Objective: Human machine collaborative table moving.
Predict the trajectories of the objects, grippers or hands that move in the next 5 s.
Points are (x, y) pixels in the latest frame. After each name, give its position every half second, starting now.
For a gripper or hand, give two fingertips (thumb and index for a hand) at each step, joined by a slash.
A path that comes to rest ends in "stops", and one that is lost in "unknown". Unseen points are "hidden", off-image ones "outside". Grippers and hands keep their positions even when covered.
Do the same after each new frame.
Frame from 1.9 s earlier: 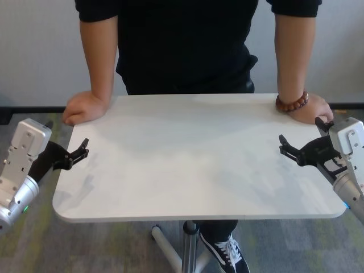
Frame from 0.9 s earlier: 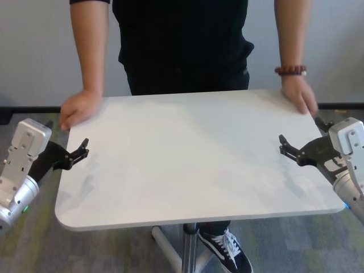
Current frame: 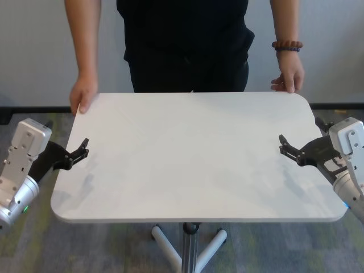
left gripper: (51, 122)/(87, 139) (51, 122)/(87, 139) (51, 122)/(87, 139) (51, 122)/(87, 139) (51, 122)/(87, 139) (50, 123)/(86, 140) (45, 126)/(82, 146) (18, 151)/(57, 177) (16, 191)/(53, 221) (29, 215)/(59, 250) (49, 231)/(72, 264)
right gripper: (317, 118)/(281, 136) (317, 118)/(281, 136) (317, 118)/(281, 136) (317, 118)/(281, 136) (317, 118)/(281, 136) (317, 119)/(280, 137) (313, 122)/(276, 144) (311, 147)/(272, 173) (307, 195)/(270, 226) (310, 222)/(275, 255) (313, 228)/(281, 260)
hand on the left: (82, 111)/(75, 115) (86, 109)/(78, 110) (87, 109)/(79, 107) (87, 110)/(79, 108) (86, 110)/(78, 109) (86, 110)/(78, 110) (89, 107)/(79, 107) stops
hand on the right: (291, 92)/(298, 92) (271, 87)/(276, 89) (293, 94)/(301, 96) (287, 95)/(295, 97) (274, 94)/(282, 96) (265, 93)/(275, 96) (275, 92)/(293, 100) (304, 107)/(315, 110) (303, 106)/(314, 111) (301, 105)/(313, 108) (301, 106)/(312, 107)

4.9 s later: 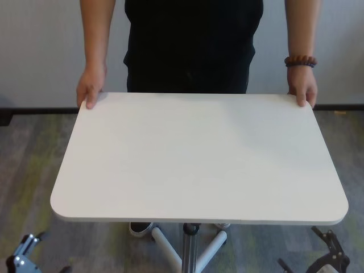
left gripper: (45, 234)/(69, 268) (63, 218)/(83, 250) (75, 212)/(96, 244) (79, 204)/(98, 234) (84, 198)/(101, 227) (90, 193)/(104, 221) (95, 189)/(107, 218) stops
right gripper: (313, 228)/(280, 260) (313, 227)/(283, 260) (318, 225)/(289, 257) (318, 222)/(289, 255) (318, 219)/(290, 252) (318, 216)/(291, 248) (318, 214)/(292, 247) (319, 214)/(293, 247) (319, 213)/(296, 246) (318, 209)/(298, 241) (316, 204)/(298, 236)

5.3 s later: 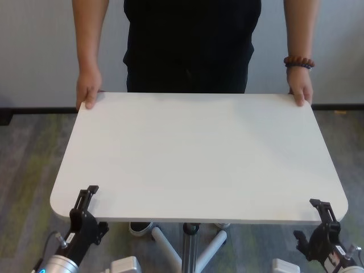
right gripper: (315, 201)/(297, 233) (311, 196)/(295, 227) (307, 193)/(292, 223) (307, 191)/(291, 220) (307, 191)/(291, 220) (307, 191)/(291, 221) (307, 192)/(291, 221) (307, 192)/(291, 221) (308, 191)/(292, 220) (312, 193)/(297, 222) (312, 193)/(299, 222)

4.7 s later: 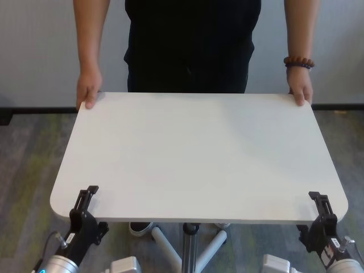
left gripper: (94, 187)/(106, 216) (94, 187)/(106, 216) (94, 187)/(106, 216) (94, 187)/(106, 216) (94, 187)/(106, 216) (94, 188)/(106, 216) (96, 191)/(105, 212) (98, 195)/(104, 208) stops
right gripper: (313, 193)/(300, 222) (311, 193)/(298, 222) (311, 191)/(298, 220) (311, 192)/(299, 220) (311, 192)/(299, 220) (311, 193)/(299, 220) (310, 196)/(301, 216) (308, 198)/(303, 212) stops
hand on the right: (300, 105)/(310, 105) (300, 105)/(310, 105) (300, 105)/(310, 105) (300, 105)/(310, 105) (300, 105)/(310, 105) (300, 105)/(310, 105) (301, 106)/(312, 107) (302, 107)/(314, 110) (306, 109)/(316, 114) (312, 114)/(318, 120) (316, 121)/(321, 125)

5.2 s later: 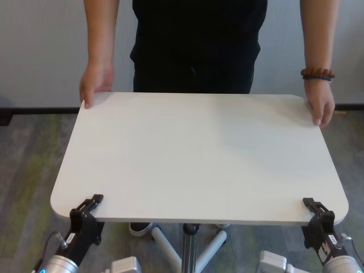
white rolling table: (198, 164) (198, 162) (201, 156) (205, 147) (207, 140) (209, 134) (210, 129) (210, 126) (212, 125) (214, 126) (216, 128)
left gripper: (99, 197)/(103, 206) (96, 192)/(100, 201) (100, 187)/(104, 196) (102, 178)/(107, 188) (111, 167)/(115, 177) (120, 155)/(125, 165) (129, 144)/(133, 154) (133, 139)/(137, 149) (139, 136)/(142, 146) (143, 139)/(146, 148) (147, 142)/(150, 151)
right gripper: (308, 200)/(304, 209) (308, 195)/(305, 204) (314, 184)/(310, 193) (319, 174)/(315, 184) (318, 165)/(314, 175) (316, 157)/(312, 166) (314, 148)/(310, 158) (309, 143)/(305, 153) (301, 139)/(297, 148) (300, 141)/(297, 151) (300, 143)/(296, 153)
hand on the left: (87, 107)/(82, 104) (85, 106)/(80, 102) (86, 104)/(81, 100) (87, 91)/(81, 87) (90, 81)/(84, 77) (93, 71)/(87, 68) (96, 63)/(90, 61) (97, 60)/(90, 59) (100, 61)/(93, 60) (103, 64)/(96, 63) (105, 67)/(98, 65)
hand on the right: (317, 124)/(322, 127) (321, 125)/(326, 125) (326, 115)/(332, 116) (332, 104)/(338, 105) (333, 96)/(339, 97) (333, 90)/(340, 91) (332, 84)/(339, 85) (328, 78)/(334, 80) (325, 76)/(332, 79) (324, 78)/(331, 81) (323, 80)/(330, 82)

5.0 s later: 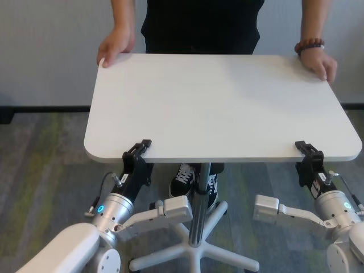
white rolling table: (216, 128) (214, 132) (214, 138) (212, 140) (210, 141) (208, 142) stops
left gripper: (147, 142)/(150, 151) (147, 149)/(150, 158) (146, 156)/(149, 165) (147, 157)/(149, 166) (147, 159)/(150, 168) (147, 160)/(150, 169) (148, 160)/(150, 169) (148, 160)/(151, 168) (147, 159)/(152, 171) (145, 158)/(154, 175) (144, 156)/(155, 179)
right gripper: (300, 143)/(296, 153) (297, 151)/(294, 160) (295, 155)/(292, 164) (296, 155)/(292, 164) (296, 156)/(293, 165) (296, 156)/(293, 165) (296, 156)/(292, 165) (295, 156)/(292, 165) (295, 155)/(291, 167) (296, 152)/(289, 171) (297, 149)/(288, 174)
hand on the left: (105, 67)/(98, 65) (105, 71)/(98, 68) (106, 80)/(100, 77) (104, 82)/(99, 78) (103, 83)/(97, 80) (101, 85)/(96, 81) stops
hand on the right: (323, 80)/(330, 82) (321, 84)/(328, 86) (318, 91)/(326, 93) (316, 92)/(324, 94) (314, 93)/(322, 95) (312, 94)/(320, 96) stops

